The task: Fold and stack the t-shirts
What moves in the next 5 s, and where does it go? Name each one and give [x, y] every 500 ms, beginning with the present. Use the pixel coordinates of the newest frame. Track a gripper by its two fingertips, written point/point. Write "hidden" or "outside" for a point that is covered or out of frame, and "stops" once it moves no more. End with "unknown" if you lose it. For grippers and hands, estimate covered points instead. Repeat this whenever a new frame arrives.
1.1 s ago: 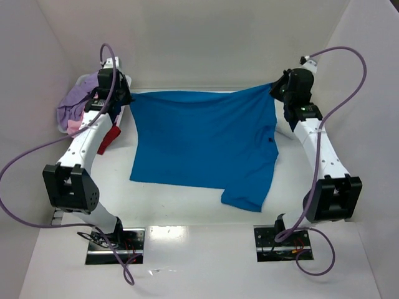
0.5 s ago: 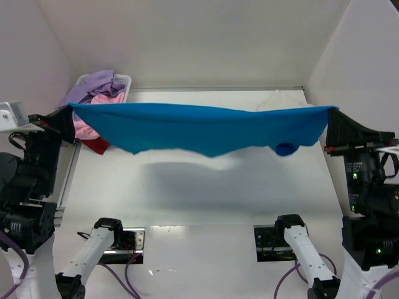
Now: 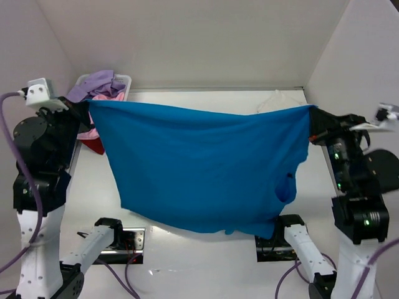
blue t-shirt: [203, 167] [204, 156] [207, 147] [208, 147] [205, 140] [203, 137] [203, 141] [204, 146] stops
robot's left gripper: [87, 100]/[87, 100] [110, 105]/[110, 105] [118, 103]/[118, 103] [125, 102]/[125, 102] [137, 80]/[137, 80] [142, 83]/[142, 83] [142, 86]/[142, 86] [140, 102]/[140, 102] [140, 104]/[140, 104] [137, 110]/[137, 110] [136, 115]/[136, 115]
robot's right gripper: [312, 104]/[312, 104] [285, 112]/[285, 112] [279, 104]/[279, 104] [272, 103]/[272, 103] [267, 92]/[267, 92] [264, 97]/[264, 97] [263, 96]/[263, 96] [260, 111]/[260, 111] [256, 126]/[256, 126] [258, 130]/[258, 130] [259, 130]/[259, 130]

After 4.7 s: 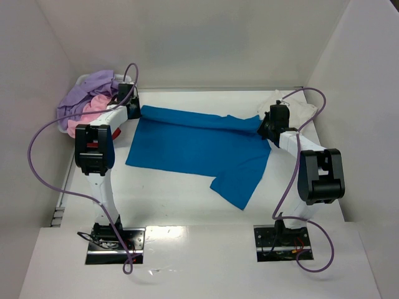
robot's left gripper: [136, 116]/[136, 116] [135, 121]/[137, 121] [128, 107]/[144, 105] [136, 104]/[153, 102] [136, 105]/[153, 103] [137, 106]/[153, 104] [151, 110]/[166, 110] [174, 116]/[188, 120] [181, 116]/[194, 120] [180, 118]/[194, 121] [180, 119]/[193, 122]
robot's right gripper: [259, 130]/[259, 130] [255, 133]/[263, 137] [255, 118]/[269, 125] [252, 114]/[266, 119] [250, 117]/[261, 121] [254, 118]/[255, 118] [250, 129]/[250, 129] [232, 148]/[234, 149] [231, 144]/[245, 148] [231, 135]/[238, 137] [227, 130]/[236, 133]

